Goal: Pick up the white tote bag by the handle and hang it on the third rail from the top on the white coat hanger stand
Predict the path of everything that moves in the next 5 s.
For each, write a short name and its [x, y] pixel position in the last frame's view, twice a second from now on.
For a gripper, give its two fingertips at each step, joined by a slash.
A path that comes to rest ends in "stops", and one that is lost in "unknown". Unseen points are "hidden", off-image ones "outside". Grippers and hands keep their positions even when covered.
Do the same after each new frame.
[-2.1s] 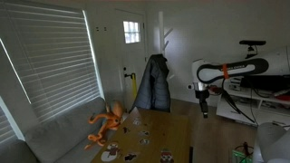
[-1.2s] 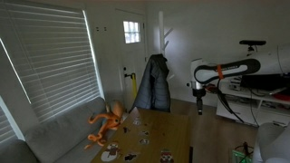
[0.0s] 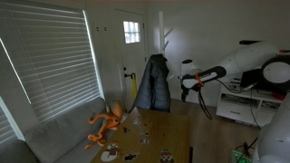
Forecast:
white tote bag: hidden hidden hidden hidden hidden hidden hidden hidden [167, 112] [169, 109] [171, 105]
gripper: [186, 95]/[183, 101] [184, 91]/[178, 97] [180, 89]/[173, 93] [175, 88]/[168, 91] [172, 88]/[164, 91] [169, 90]/[165, 91] [167, 90]/[166, 90] [167, 86]/[167, 86] [168, 83]/[168, 83] [173, 79]/[172, 79] [175, 76]/[175, 76]

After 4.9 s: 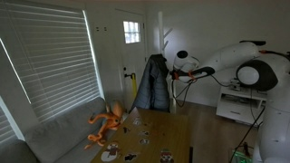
white tote bag: [170, 106] [172, 103] [173, 100] [175, 97] [177, 94] [179, 92] [180, 91] [182, 90] [179, 89] [175, 88] [173, 88]
gripper: [175, 77]/[174, 77] [174, 71]/[174, 72] [173, 64]/[173, 64] [173, 66]/[173, 66] [178, 61]/[178, 61] [176, 54]/[176, 54] [177, 45]/[177, 45] [179, 39]/[179, 39] [177, 38]/[177, 38] [175, 37]/[175, 37] [173, 36]/[172, 35]

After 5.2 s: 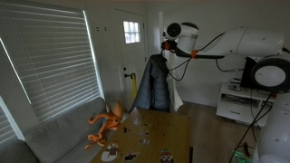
gripper: [171, 36]/[171, 36] [168, 37]/[167, 37] [166, 38]/[165, 38] [165, 38]/[165, 38] [167, 34]/[167, 34] [168, 35]/[168, 35] [166, 36]/[166, 36] [163, 39]/[163, 39] stops

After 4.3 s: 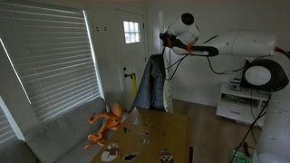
gripper: [163, 40]/[163, 40] [163, 41]/[163, 41] [163, 40]/[163, 39] [163, 41]/[162, 41] [164, 40]/[159, 39] [165, 41]/[156, 38] [165, 40]/[156, 36] [166, 43]/[158, 38] [167, 45]/[158, 41] [166, 47]/[158, 44] [170, 45]/[161, 43]

